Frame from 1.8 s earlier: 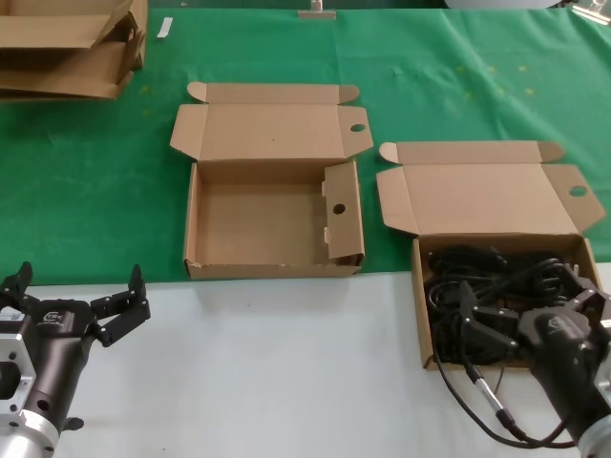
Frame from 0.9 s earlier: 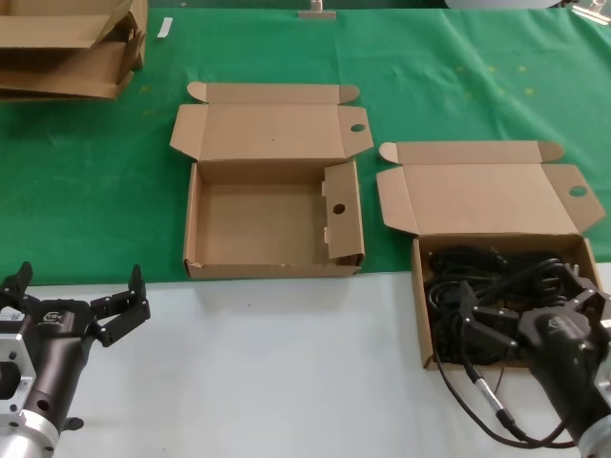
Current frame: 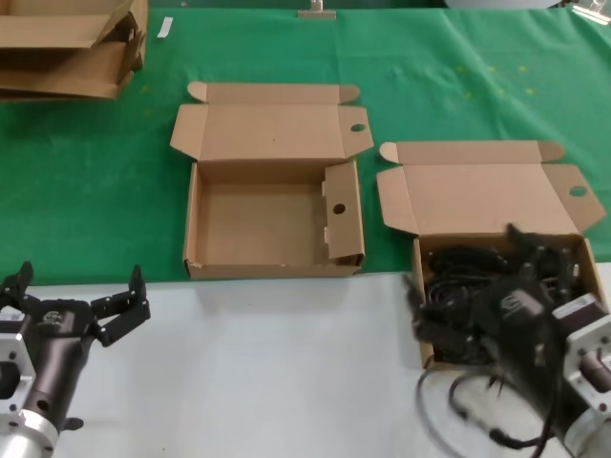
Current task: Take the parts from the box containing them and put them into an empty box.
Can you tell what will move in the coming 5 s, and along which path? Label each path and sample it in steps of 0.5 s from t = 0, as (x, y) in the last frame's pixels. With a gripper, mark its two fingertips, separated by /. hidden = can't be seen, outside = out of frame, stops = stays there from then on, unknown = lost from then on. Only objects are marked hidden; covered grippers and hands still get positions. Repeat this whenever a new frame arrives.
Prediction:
bundled black power cord: (498, 284) (498, 284) (498, 284) (498, 284) (498, 284) (498, 284) (498, 284) (498, 284) (499, 281) (501, 273) (502, 264)
cardboard box with several power cords: (498, 260) (498, 260) (498, 260) (498, 260) (498, 260) (498, 260) (498, 260) (498, 260) (487, 262) (462, 267) (439, 271)
robot's right gripper: (422, 270)/(523, 223) (476, 277)/(542, 169) (489, 313)/(493, 205) (551, 348)/(524, 256) (557, 312)/(535, 222) (545, 308)/(526, 215) (535, 300)/(518, 215) (538, 302)/(525, 234) (539, 293)/(533, 258) (405, 335)/(415, 326) (503, 269)/(511, 268)

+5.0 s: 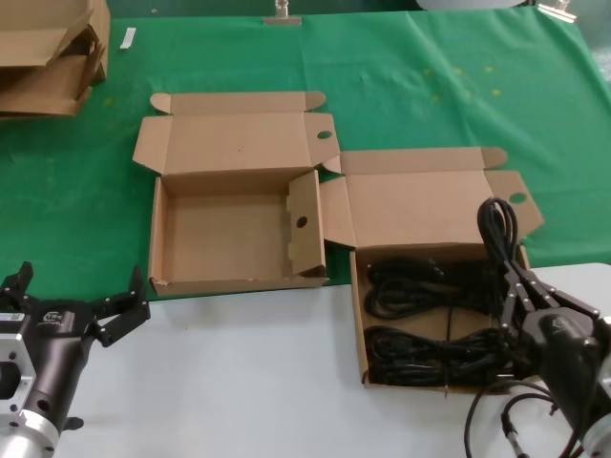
bundled black power cord: (503, 265) (490, 246) (476, 234) (358, 219) (271, 223) stops
robot's right gripper: (501, 270)/(509, 269) (492, 250)/(499, 250) (485, 239)/(492, 238) (365, 217)/(373, 216) (257, 223)/(263, 221) (260, 196)/(270, 193) (255, 182)/(285, 176) (352, 180)/(419, 175) (378, 193)/(466, 188) (396, 216)/(491, 211) (417, 237)/(512, 232)

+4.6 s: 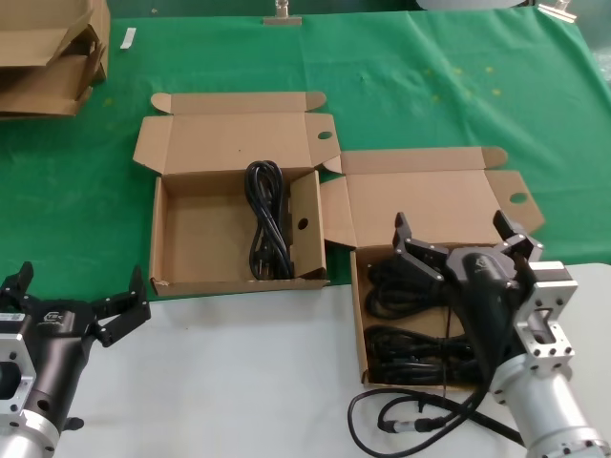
robot's right gripper: (400, 220)/(495, 215) (421, 241)/(516, 236) (442, 260)/(537, 254) (464, 278)/(561, 270) (477, 288)/(575, 278) stops

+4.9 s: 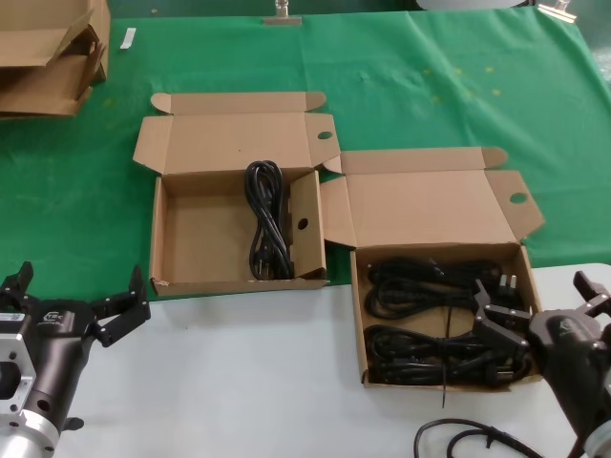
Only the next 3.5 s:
cardboard box with several power cords: (439, 271) (439, 271) (461, 269) (482, 268) (504, 266) stops

